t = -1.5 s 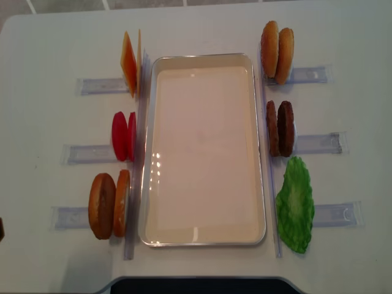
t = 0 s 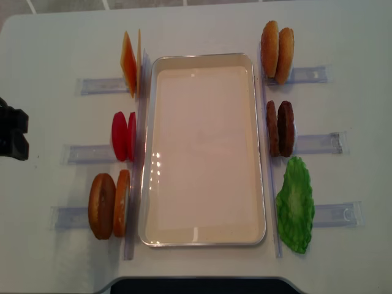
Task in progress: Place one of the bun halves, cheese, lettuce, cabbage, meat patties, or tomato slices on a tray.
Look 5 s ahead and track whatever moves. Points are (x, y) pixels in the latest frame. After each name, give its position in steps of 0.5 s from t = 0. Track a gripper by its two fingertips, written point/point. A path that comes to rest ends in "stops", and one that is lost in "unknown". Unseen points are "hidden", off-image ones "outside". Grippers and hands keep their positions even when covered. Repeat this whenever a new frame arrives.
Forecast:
black gripper: (0, 160)/(25, 160) (30, 166)/(62, 163) (71, 180)/(105, 178) (90, 189)/(123, 188) (97, 190)/(129, 190) (103, 190)/(135, 192) (106, 196)/(136, 198) (107, 202)/(136, 206) (112, 203)/(130, 207) (113, 205)/(126, 208) (112, 204)/(124, 208)

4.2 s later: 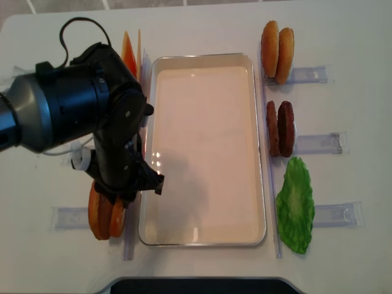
bun half with white cut face: (120, 204) (119, 206) (118, 205) (121, 199) (146, 186) (176, 176) (199, 174) (205, 175) (206, 177) (201, 182) (197, 187)
black gripper: (113, 204)/(126, 207) (113, 205)/(126, 209) (110, 203)/(123, 207) (107, 197)/(121, 200) (130, 188)/(145, 188) (158, 181)/(172, 179) (183, 180)/(195, 177) (189, 181)/(202, 178) (189, 184)/(203, 179) (181, 193)/(204, 183) (165, 190)/(191, 184)

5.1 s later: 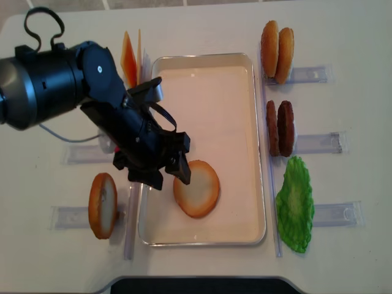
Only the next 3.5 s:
black gripper: (160, 189)/(188, 184) (135, 176)/(166, 176) (112, 153)/(145, 154) (62, 129)/(98, 126) (18, 127)/(52, 120) (0, 143)/(30, 139) outside outside

